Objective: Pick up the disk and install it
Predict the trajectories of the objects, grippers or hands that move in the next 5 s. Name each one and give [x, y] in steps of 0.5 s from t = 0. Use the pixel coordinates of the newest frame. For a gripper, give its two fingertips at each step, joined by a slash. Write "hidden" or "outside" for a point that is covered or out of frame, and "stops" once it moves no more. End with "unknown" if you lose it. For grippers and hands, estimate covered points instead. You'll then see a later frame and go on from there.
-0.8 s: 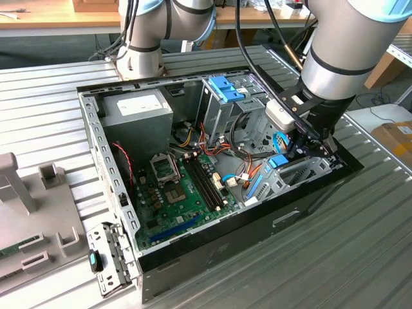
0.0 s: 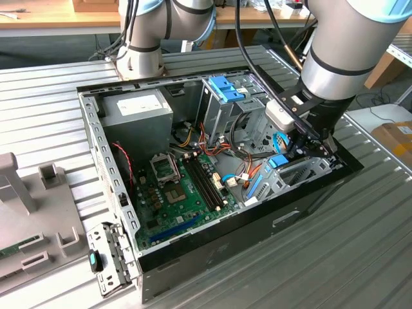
gripper: [292, 150]/[296, 154] [292, 145]/[299, 153] [297, 138]/[304, 146] [300, 133]/[308, 141] [302, 130]/[310, 138] [301, 131]/[309, 139] [296, 134]/[303, 142] [293, 134]/[300, 142] [290, 135]/[297, 143] stops

